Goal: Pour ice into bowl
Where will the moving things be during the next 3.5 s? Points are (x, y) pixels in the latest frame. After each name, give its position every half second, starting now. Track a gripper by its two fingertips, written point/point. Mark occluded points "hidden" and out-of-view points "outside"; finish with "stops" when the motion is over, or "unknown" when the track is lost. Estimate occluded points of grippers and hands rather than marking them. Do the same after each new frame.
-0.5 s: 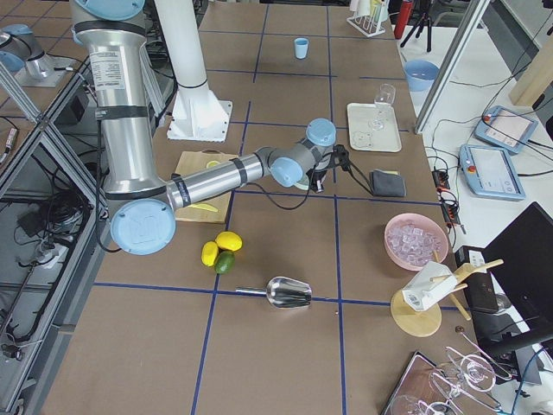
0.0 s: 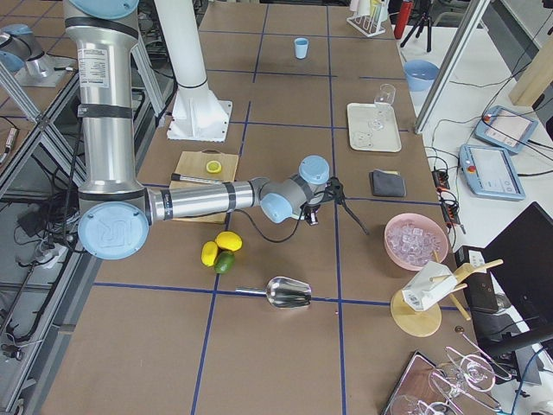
robot's right gripper: (307, 221)/(307, 222) (307, 228)/(308, 230) (317, 222)/(322, 238) (330, 248)/(338, 276) (313, 278)/(317, 309) (308, 275)/(312, 307) stops

